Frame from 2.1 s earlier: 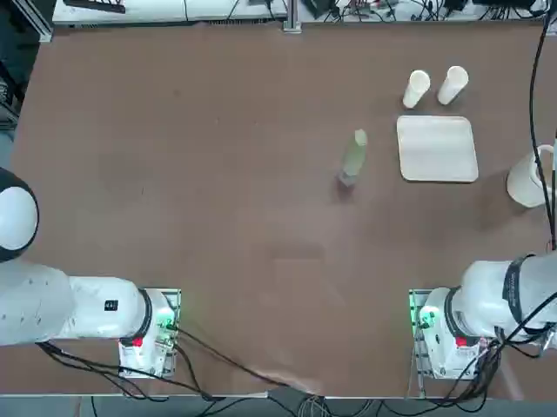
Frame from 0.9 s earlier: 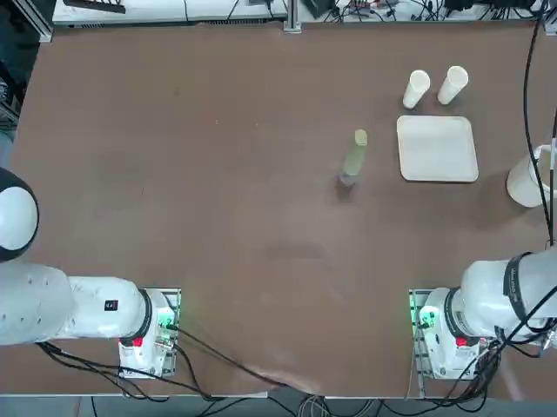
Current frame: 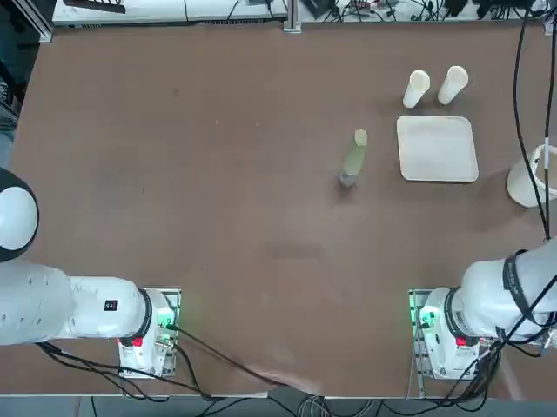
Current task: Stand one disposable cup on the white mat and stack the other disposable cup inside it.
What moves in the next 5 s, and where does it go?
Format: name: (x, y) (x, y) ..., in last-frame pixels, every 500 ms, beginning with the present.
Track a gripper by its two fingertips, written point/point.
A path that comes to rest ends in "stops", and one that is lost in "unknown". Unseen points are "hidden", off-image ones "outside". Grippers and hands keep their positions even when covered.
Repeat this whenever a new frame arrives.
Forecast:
white disposable cup: (417, 89) (417, 89) (417, 89) (417, 89) (417, 89) (417, 89) (420, 86) (436, 93) (441, 114) (441, 139) (438, 140)
right gripper: outside (445, 20)/(471, 20) (426, 42)/(446, 40) (420, 57)/(436, 56) (413, 73)/(426, 71) (406, 89)/(415, 87) (411, 84)/(417, 82) (426, 89)/(433, 86) (431, 111)/(438, 108) (432, 136)/(439, 134) (429, 137)/(440, 136)

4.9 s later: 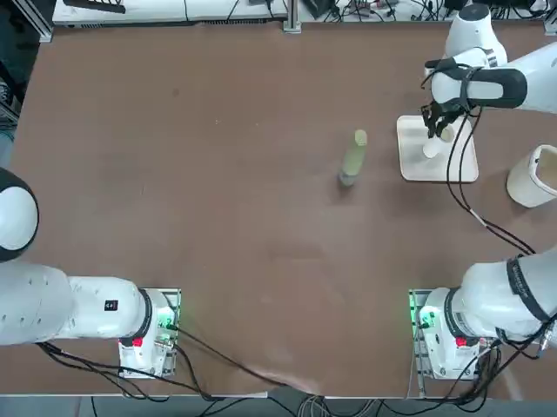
white disposable cup: hidden hidden (453, 84) (453, 84) (453, 84) (453, 84) (453, 85) (461, 75) (470, 69) (466, 83) (460, 103)
right gripper: (430, 137)/(438, 136) (428, 127)/(448, 126) (434, 96)/(459, 93) (439, 75)/(463, 72) (435, 80)/(457, 77) (437, 81)/(453, 80) (442, 82)/(451, 79) (451, 71)/(458, 68) (458, 64)/(466, 61) (455, 77)/(463, 74) (449, 96)/(457, 93)

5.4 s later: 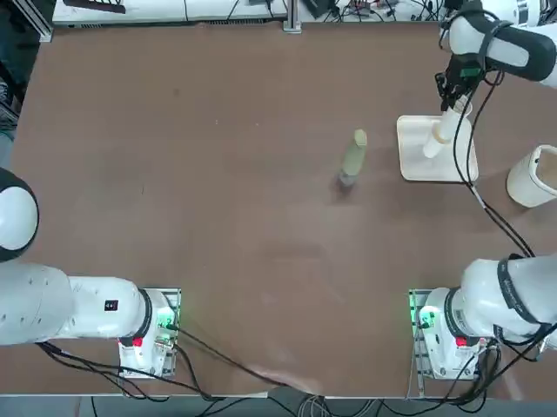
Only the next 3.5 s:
white disposable cup: (454, 118) (447, 127) (440, 136) stops
right gripper: (444, 110)/(452, 108) (440, 110)/(455, 108) (437, 110)/(459, 108) (444, 82)/(470, 81) (456, 44)/(485, 46) (466, 17)/(497, 20) (465, 20)/(497, 24) (466, 23)/(499, 26)

